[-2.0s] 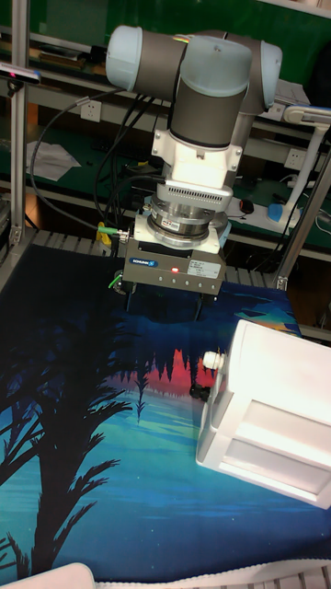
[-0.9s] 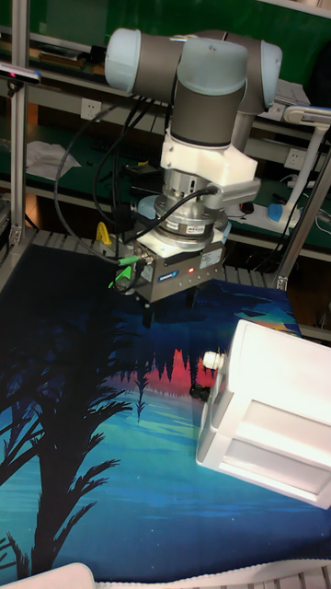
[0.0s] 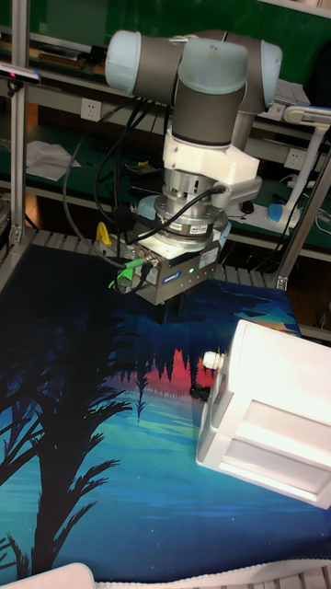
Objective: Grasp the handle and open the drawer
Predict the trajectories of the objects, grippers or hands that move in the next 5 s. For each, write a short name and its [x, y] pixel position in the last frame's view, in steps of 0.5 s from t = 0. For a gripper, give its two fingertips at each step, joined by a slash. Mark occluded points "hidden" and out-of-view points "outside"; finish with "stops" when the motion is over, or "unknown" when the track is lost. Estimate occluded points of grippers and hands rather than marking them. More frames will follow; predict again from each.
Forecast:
robot gripper: [161, 322]/[175, 314] [165, 322]/[172, 318] [164, 323]/[172, 317] [156, 325]/[177, 308] [166, 329]/[180, 308] [153, 325]/[167, 304] [146, 322]/[161, 302] [152, 324]/[164, 303] [160, 327]/[168, 305] [170, 332]/[175, 309] [180, 328]/[182, 306]

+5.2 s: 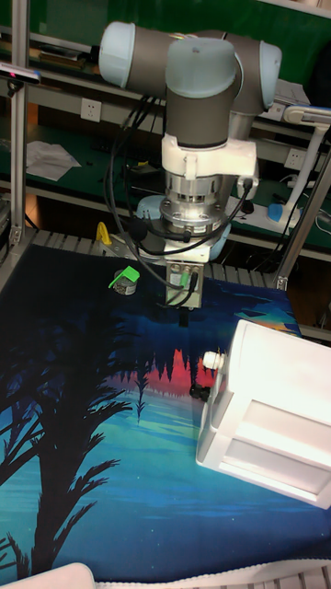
robot gripper: [184, 327]/[185, 304] [187, 331]/[189, 309] [191, 337]/[193, 315] [197, 342]/[199, 319] [207, 345]/[208, 322] [209, 353]/[210, 330] [208, 362]/[209, 339] [206, 368]/[207, 345] [207, 370]/[209, 347] [211, 371]/[212, 348] [212, 372]/[213, 349]

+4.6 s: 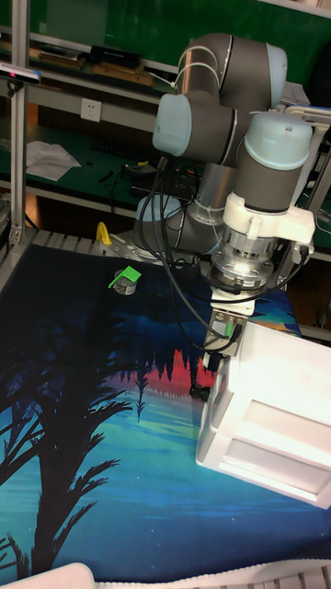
white plastic drawer with white knob: [287, 392] [287, 392] [287, 392] [287, 391] [287, 391] [287, 390] [286, 390] [282, 389] [278, 387] [272, 385] [260, 380]
robot gripper: [212, 371]/[213, 348] [211, 372]/[212, 350] [211, 372]/[212, 354] [211, 369]/[212, 359] [211, 369]/[212, 359] [211, 368]/[212, 359] [209, 367]/[210, 359] [205, 366]/[206, 357] [200, 365]/[201, 356] [193, 362]/[195, 354] [180, 358]/[182, 349]

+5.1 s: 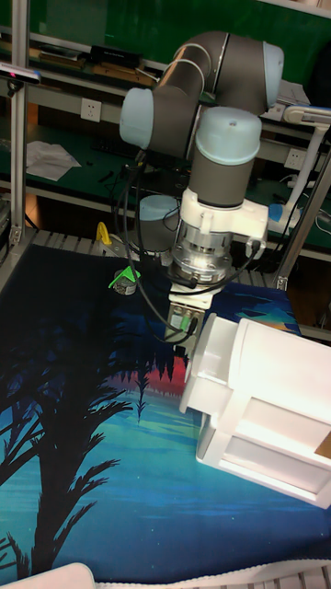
white plastic drawer with white knob: [257, 379] [247, 376] [238, 372] [234, 371] [231, 370] [229, 369] stops
robot gripper: [178, 357]/[179, 348] [168, 353]/[170, 344] [159, 350]/[160, 341] [154, 349]/[156, 339] [151, 349]/[154, 337] [149, 348]/[152, 335] [148, 344]/[153, 324] [146, 332]/[154, 311] [141, 308]/[156, 290] [142, 293]/[166, 281] [153, 293]/[189, 290]

